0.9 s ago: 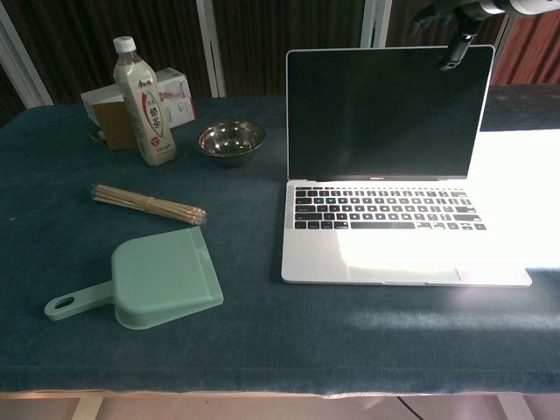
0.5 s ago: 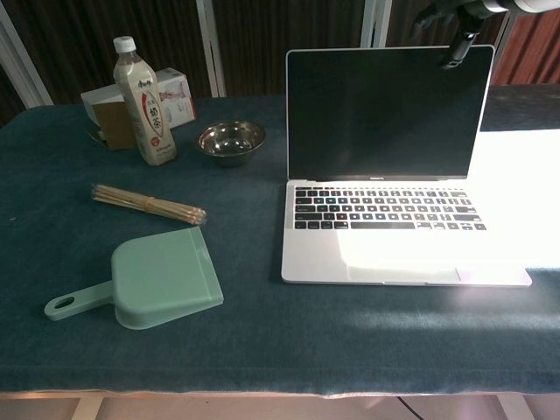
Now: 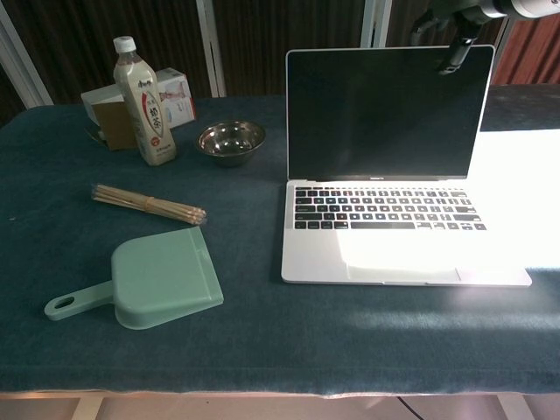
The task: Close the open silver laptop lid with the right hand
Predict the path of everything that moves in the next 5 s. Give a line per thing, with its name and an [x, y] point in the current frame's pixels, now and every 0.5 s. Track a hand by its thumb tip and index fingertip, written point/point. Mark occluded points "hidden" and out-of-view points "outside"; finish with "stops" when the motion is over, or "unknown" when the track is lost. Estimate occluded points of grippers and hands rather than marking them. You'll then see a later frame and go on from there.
silver laptop: [396, 170] [396, 169] [400, 172] [405, 178] [413, 188] [417, 205] [417, 226] [416, 241] [417, 242] [415, 243] [412, 243]
black and silver robot hand: [442, 71]/[414, 41] [437, 71]/[414, 43] [446, 83]/[414, 54] [460, 96]/[422, 67] [478, 113]/[434, 86] [490, 140]/[439, 118] [507, 183]/[443, 159] [520, 222]/[448, 195] [528, 262]/[453, 234] [521, 285]/[452, 256] [528, 295]/[459, 265]

